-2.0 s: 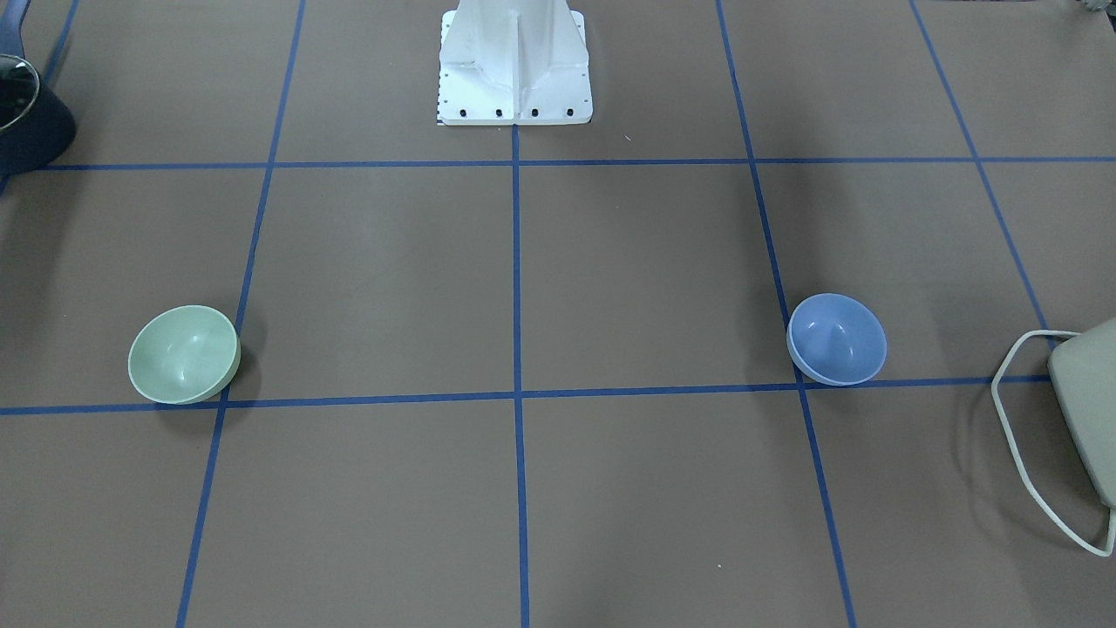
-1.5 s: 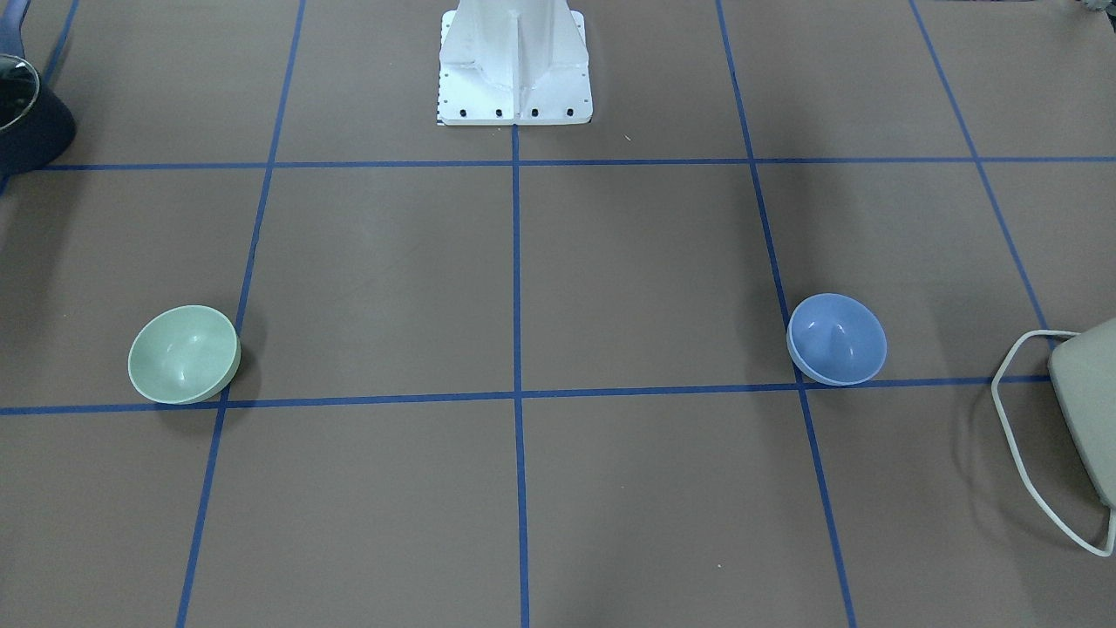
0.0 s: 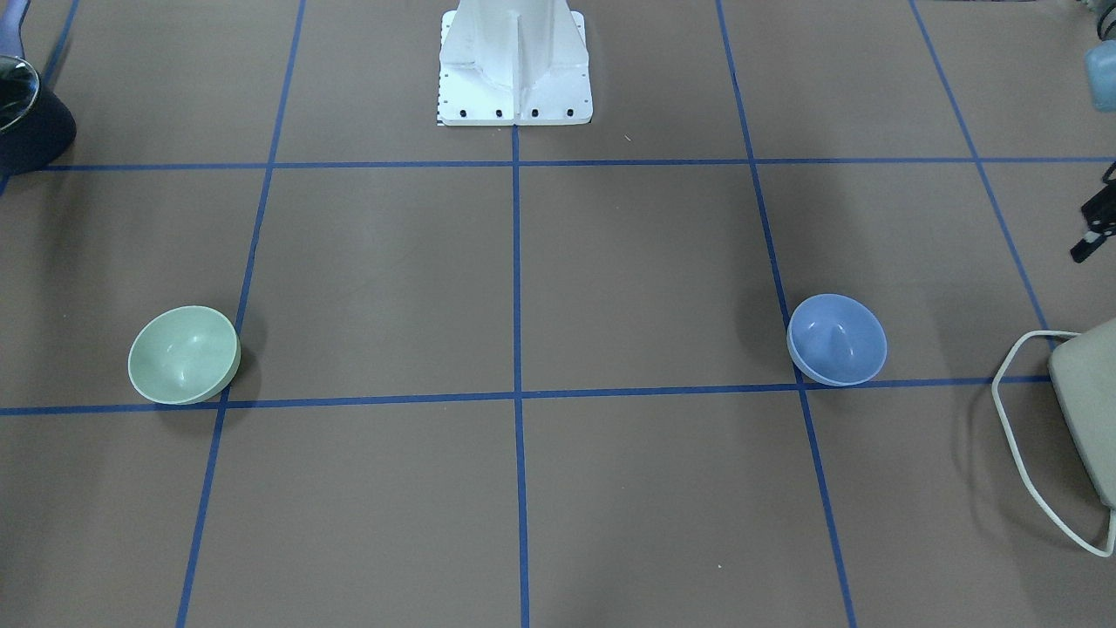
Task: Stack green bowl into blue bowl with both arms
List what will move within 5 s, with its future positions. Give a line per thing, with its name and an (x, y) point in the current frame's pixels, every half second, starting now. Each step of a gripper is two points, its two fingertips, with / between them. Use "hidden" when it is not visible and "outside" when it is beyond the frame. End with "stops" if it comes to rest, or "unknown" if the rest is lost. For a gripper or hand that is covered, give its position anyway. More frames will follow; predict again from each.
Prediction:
blue bowl: (837, 340) (837, 340) (836, 340) (829, 337) (801, 330) (699, 306) (597, 283) (516, 265) stops
robot's left gripper: outside/(1076, 260) (991, 324)/(927, 314) (934, 341)/(876, 331) (890, 345)/(868, 341) (862, 346)/(860, 346) (756, 335)/(754, 335) (604, 286)/(601, 286) (565, 274)/(563, 274) (563, 275)/(559, 275) (589, 272)/(548, 266) (750, 274)/(681, 258)
robot's right gripper: outside outside outside outside outside (0, 305)/outside (0, 306)/outside (0, 306)/outside (0, 306)/outside (1, 308)/outside (39, 313)/outside

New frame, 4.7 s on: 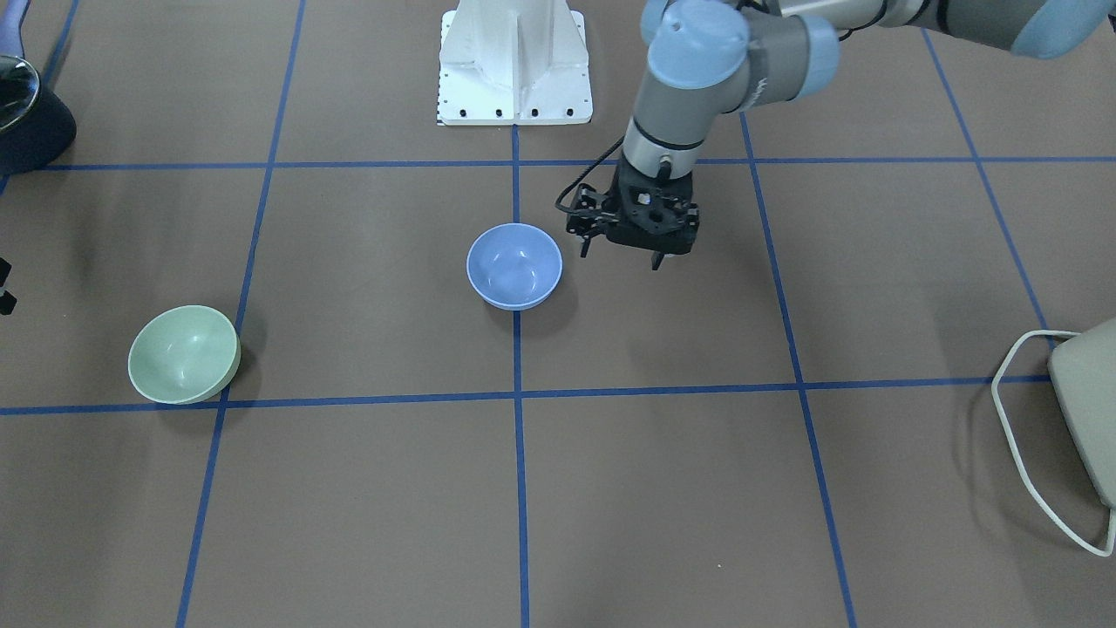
green bowl: (183, 354) (183, 354) (183, 354) (183, 351) (184, 346) (185, 341) (263, 323) (394, 288) (460, 268) (500, 255) (516, 252)
robot's left gripper: (641, 270)/(584, 260) (872, 287)/(798, 267) outside outside outside outside outside outside outside stops
robot's right gripper: (9, 310)/outside (73, 324)/outside (126, 339)/(57, 352) (156, 344)/(98, 357) (167, 345)/(120, 355) (145, 352)/(139, 353) (169, 354)/(164, 355) (331, 302)/(327, 302) (467, 251)/(464, 251) (480, 246)/(477, 246) (472, 255)/(469, 255)

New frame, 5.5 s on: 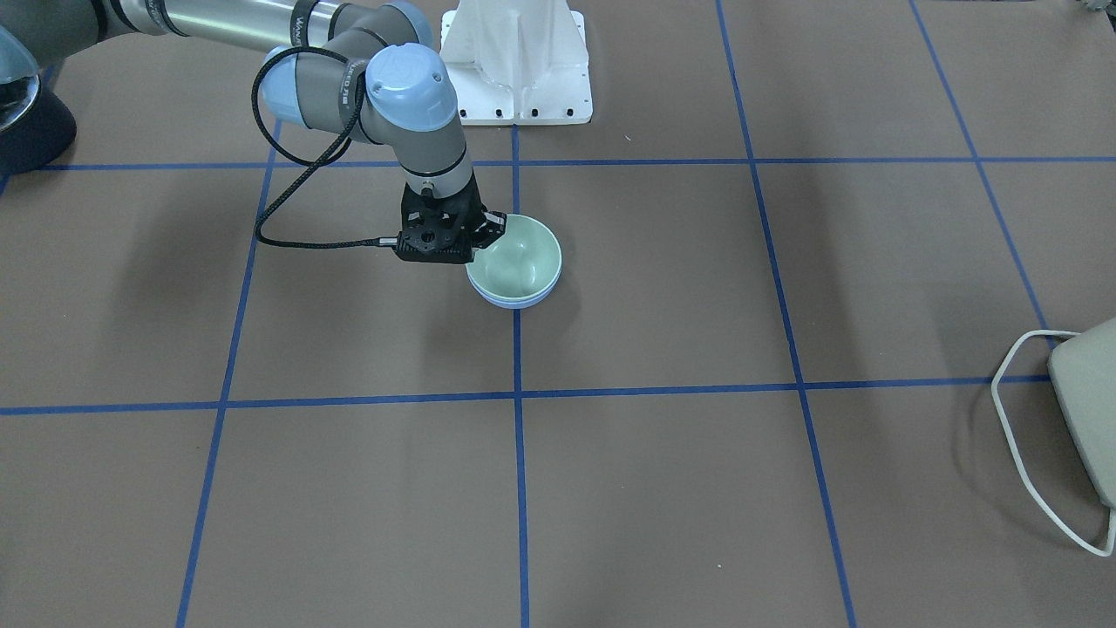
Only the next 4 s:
robot's right gripper: (471, 260)/(468, 259) (491, 265)/(459, 264) (415, 317)/(347, 315) (147, 371)/(62, 380) outside outside outside stops

